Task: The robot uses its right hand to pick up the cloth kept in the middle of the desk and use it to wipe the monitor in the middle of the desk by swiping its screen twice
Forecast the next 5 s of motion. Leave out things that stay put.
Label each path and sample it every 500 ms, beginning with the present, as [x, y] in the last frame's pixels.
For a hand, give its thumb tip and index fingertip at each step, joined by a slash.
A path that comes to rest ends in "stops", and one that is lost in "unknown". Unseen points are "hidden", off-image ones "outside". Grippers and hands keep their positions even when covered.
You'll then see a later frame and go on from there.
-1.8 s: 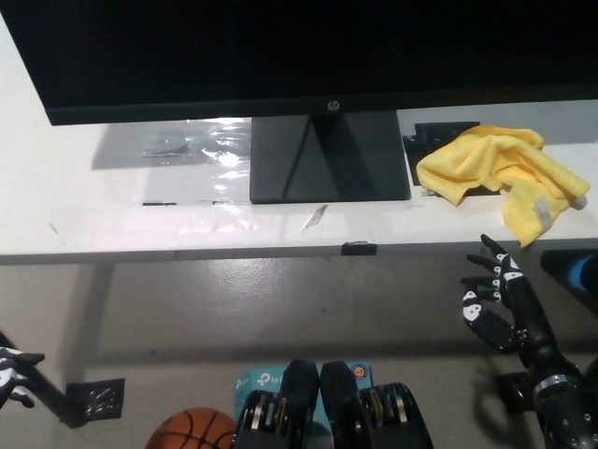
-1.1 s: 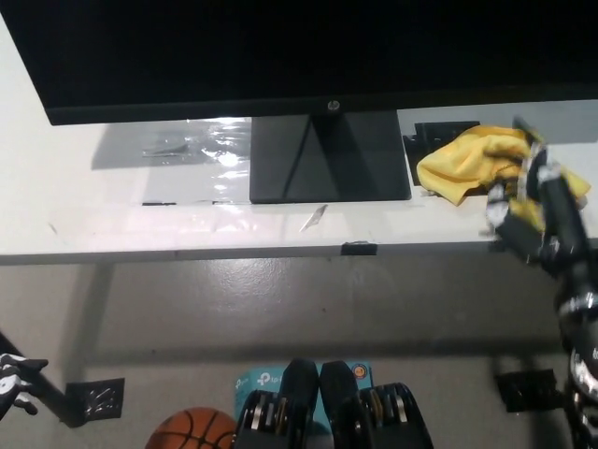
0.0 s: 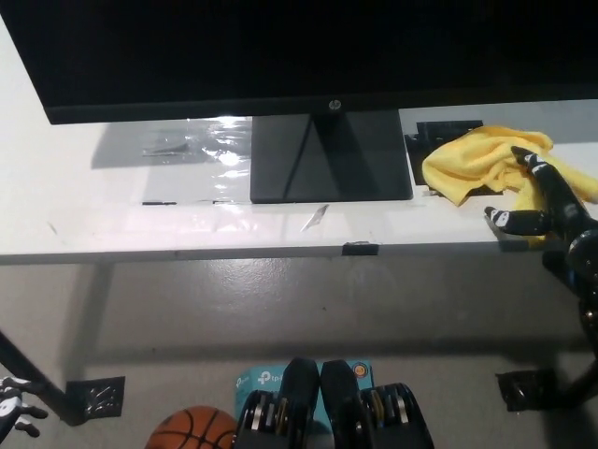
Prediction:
yellow cloth: [507, 172] [507, 166] [498, 164] [493, 164] [493, 163] [490, 159] [466, 158] [459, 144] [476, 97] [479, 39] [467, 10]
left robot hand: [28, 407]/[45, 386] [26, 412]/[43, 393] [25, 417]/[43, 398] [24, 423]/[43, 400] [24, 427]/[43, 403] [21, 436]/[40, 409] [18, 439]/[38, 411] [15, 443]/[36, 414] stops
right robot hand: [486, 210]/[512, 149] [479, 204]/[506, 135] [456, 203]/[478, 125] [468, 182]/[476, 145] [473, 169]/[477, 145] [484, 128]/[485, 109] [474, 122]/[485, 100] [483, 100]/[503, 81] [515, 43]/[541, 36] [518, 0]/[545, 0] [490, 0]/[517, 0]

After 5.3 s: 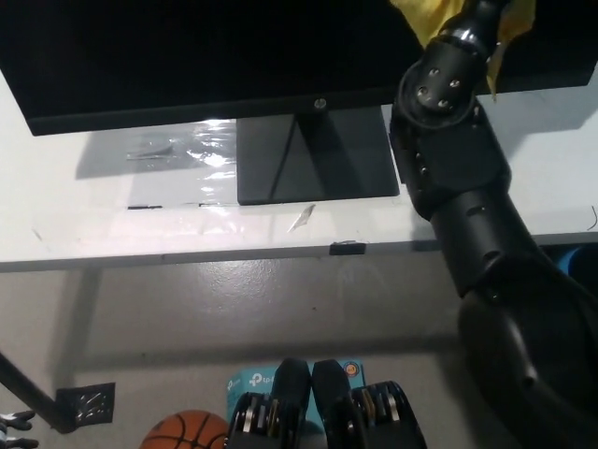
yellow cloth: [464, 9] [329, 17] [204, 24] [312, 14] [409, 16] [483, 29] [514, 35] [452, 25] [327, 23] [244, 39] [297, 46]
left robot hand: [14, 442]/[36, 412] [21, 444]/[43, 416] [26, 445]/[48, 417] [24, 447]/[46, 422] [24, 447]/[46, 423] [23, 447]/[44, 425] [24, 447]/[46, 425] [28, 447]/[50, 424] [36, 447]/[58, 423] stops
right robot hand: [472, 0]/[500, 0] [327, 0]/[354, 0] [191, 0]/[216, 0] [320, 0]/[344, 0] [443, 0]/[468, 0] [509, 0]/[533, 0] [522, 0]/[545, 0] [457, 0]/[482, 0] [329, 0]/[353, 0] [223, 0]/[246, 0] [282, 0]/[305, 0]

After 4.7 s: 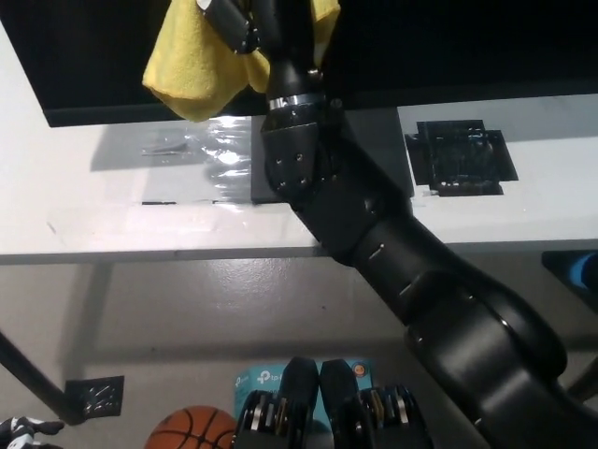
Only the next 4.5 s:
yellow cloth: [232, 43] [340, 47] [433, 128] [446, 153] [443, 157] [435, 168] [428, 180] stops
left robot hand: [42, 446]/[64, 425] [38, 446]/[59, 421] [28, 445]/[48, 417] [22, 443]/[42, 415] [21, 444]/[42, 417] [22, 445]/[44, 418] [22, 445]/[43, 417] [16, 444]/[37, 415] stops
right robot hand: [205, 0]/[227, 0] [334, 0]/[357, 0] [439, 71]/[456, 48] [463, 104]/[474, 81] [459, 142]/[457, 112] [435, 192]/[423, 122] [418, 217]/[410, 145] [463, 218]/[461, 159] [503, 233]/[504, 186] [473, 298]/[463, 263]

